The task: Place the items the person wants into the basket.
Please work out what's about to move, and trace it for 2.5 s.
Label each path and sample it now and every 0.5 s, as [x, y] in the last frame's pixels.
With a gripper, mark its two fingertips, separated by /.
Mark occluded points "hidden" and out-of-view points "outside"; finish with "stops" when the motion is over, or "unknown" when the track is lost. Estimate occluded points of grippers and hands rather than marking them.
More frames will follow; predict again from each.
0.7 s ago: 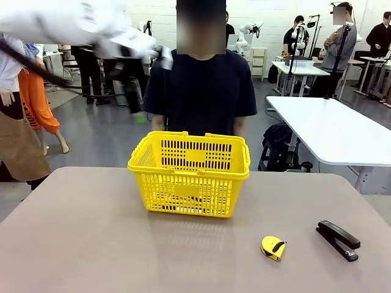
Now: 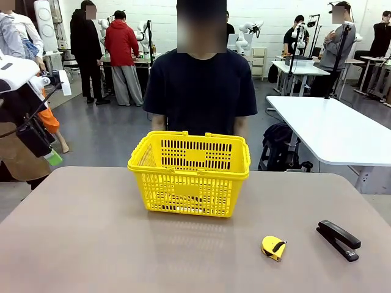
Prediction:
robot's left gripper: [56, 162]/[51, 143] [61, 163]/[56, 145] [60, 162]/[54, 144] [16, 121]/[22, 108] outside outside

